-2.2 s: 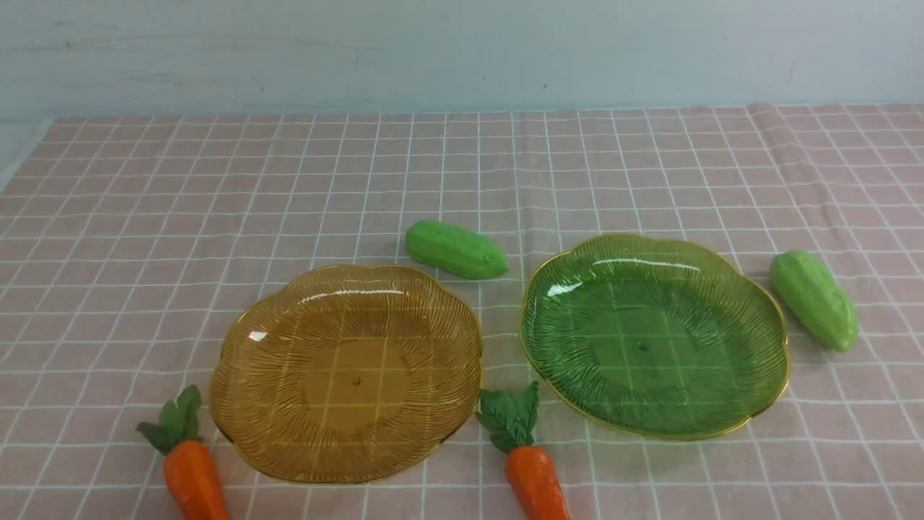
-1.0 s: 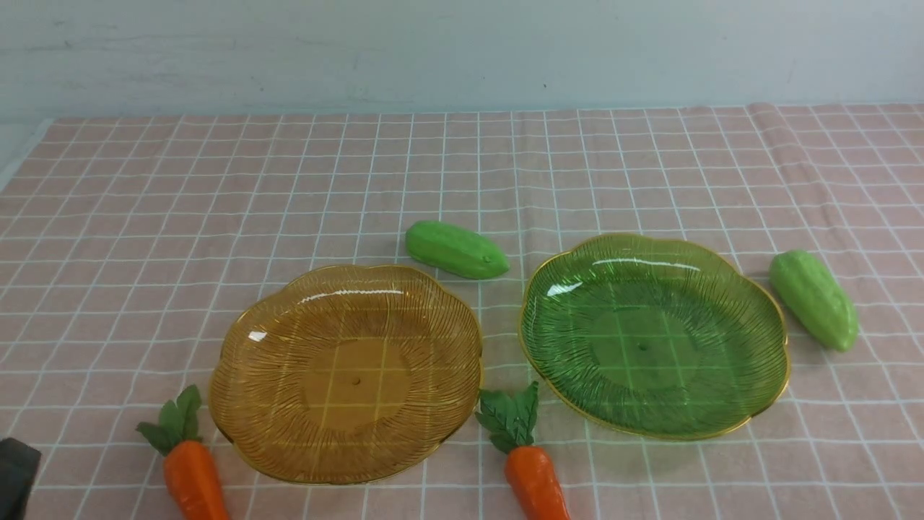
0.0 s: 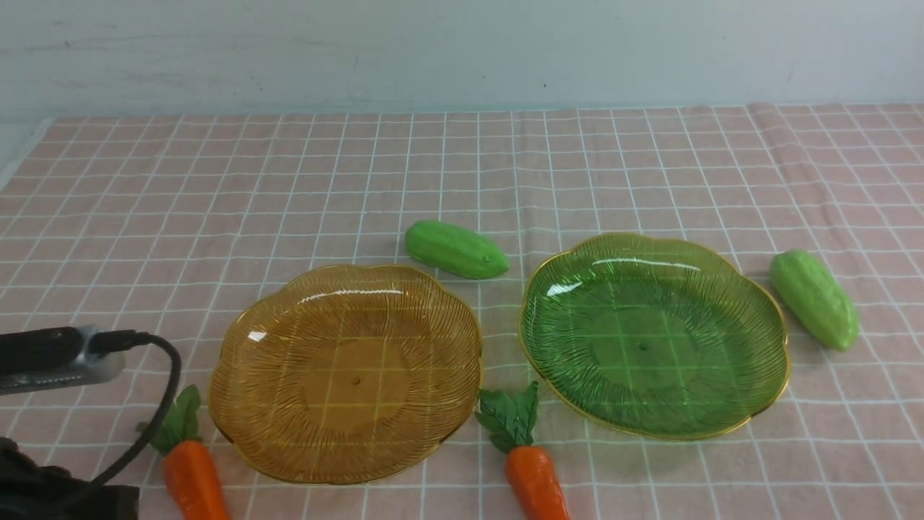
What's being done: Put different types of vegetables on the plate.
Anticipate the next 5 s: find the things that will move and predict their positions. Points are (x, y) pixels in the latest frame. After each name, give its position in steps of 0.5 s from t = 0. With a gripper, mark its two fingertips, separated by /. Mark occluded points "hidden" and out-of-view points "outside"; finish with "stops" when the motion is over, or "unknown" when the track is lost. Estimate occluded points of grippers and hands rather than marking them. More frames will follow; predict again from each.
orange toy carrot: (188, 462) (188, 462) (190, 466) (209, 385) (249, 315) (338, 364) stops
orange toy carrot: (528, 462) (528, 462) (528, 462) (528, 462) (528, 462) (528, 462) (528, 463) (471, 412) (394, 341) (379, 365) (378, 370)
robot's left gripper: (132, 508)/(142, 507) (164, 514)/(233, 503) (145, 518)/(171, 514) (304, 330)/(332, 332) (285, 367)/(339, 371) (242, 336)/(242, 336) (198, 328)/(198, 328) (195, 333)/(195, 333) (254, 289)/(254, 289) (393, 225)/(407, 226) (436, 237)/(497, 222)
robot's right gripper: outside outside outside (765, 437)/(766, 436) outside/(628, 511) outside (518, 466)/(543, 457) (377, 391)/(417, 383) (518, 269)/(546, 261) (747, 83)/(747, 83) (806, 123)/(806, 123)

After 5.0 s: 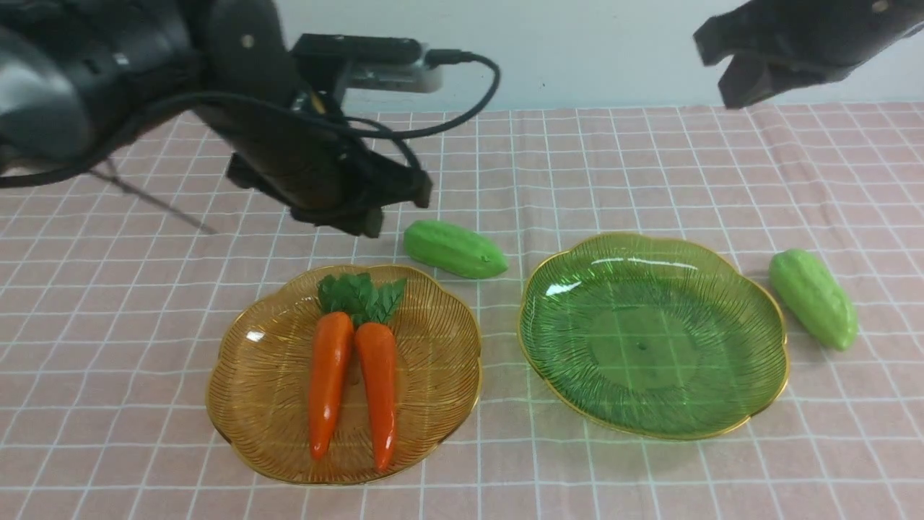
green toy gourd: (455, 250) (455, 250) (455, 250) (455, 251) (466, 227) (492, 165) (546, 250) (578, 302) (581, 305) (588, 308) (588, 308)
green toy gourd: (814, 298) (814, 298) (814, 298) (814, 298) (814, 298) (814, 298) (814, 298) (815, 298) (838, 271) (809, 246) (689, 289)
robot's left gripper: (436, 237)/(497, 222) (445, 263)/(497, 235) (451, 263)/(499, 236) (451, 269)/(488, 247) (505, 165)/(539, 161) (612, 267)/(646, 278) (583, 290)/(642, 311) (617, 235)/(628, 239) (580, 128)/(580, 128) (368, 231)/(368, 231) (191, 347)/(191, 347)
robot's right gripper: (806, 123)/(806, 123) (808, 136)/(808, 136) (805, 136)/(805, 136) (804, 137)/(804, 137) outside (918, 175)/outside (819, 279)/(878, 283) (793, 310)/(849, 314) (841, 257)/(892, 265) (708, 241)/(754, 245) (667, 311)/(717, 313)

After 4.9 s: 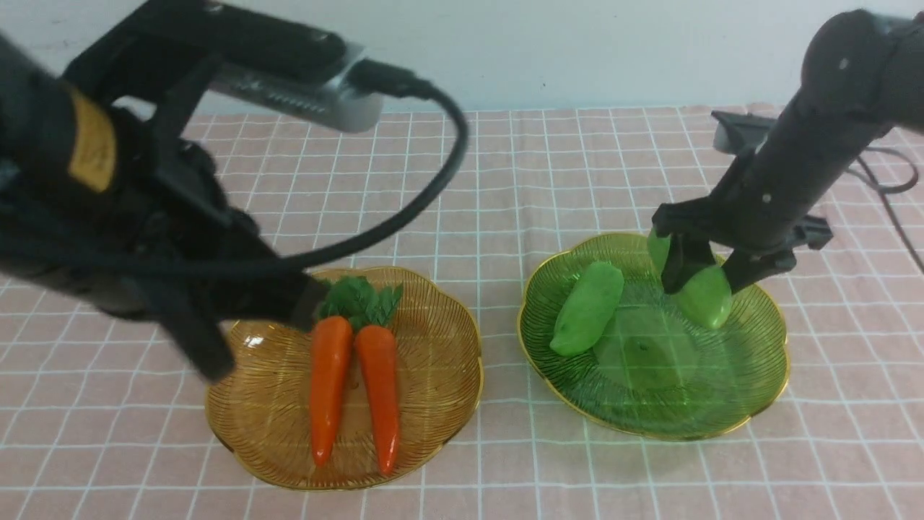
green toy gourd: (690, 279) (687, 331) (687, 341) stops
robot's left gripper: (217, 334)/(217, 334) (116, 366)/(116, 366) (89, 369)/(89, 369) (104, 384)/(104, 384) outside outside (53, 422)/(53, 422) outside stops
robot's right gripper: (667, 307)/(714, 310) (699, 243)/(751, 242) outside outside outside outside outside outside outside outside outside

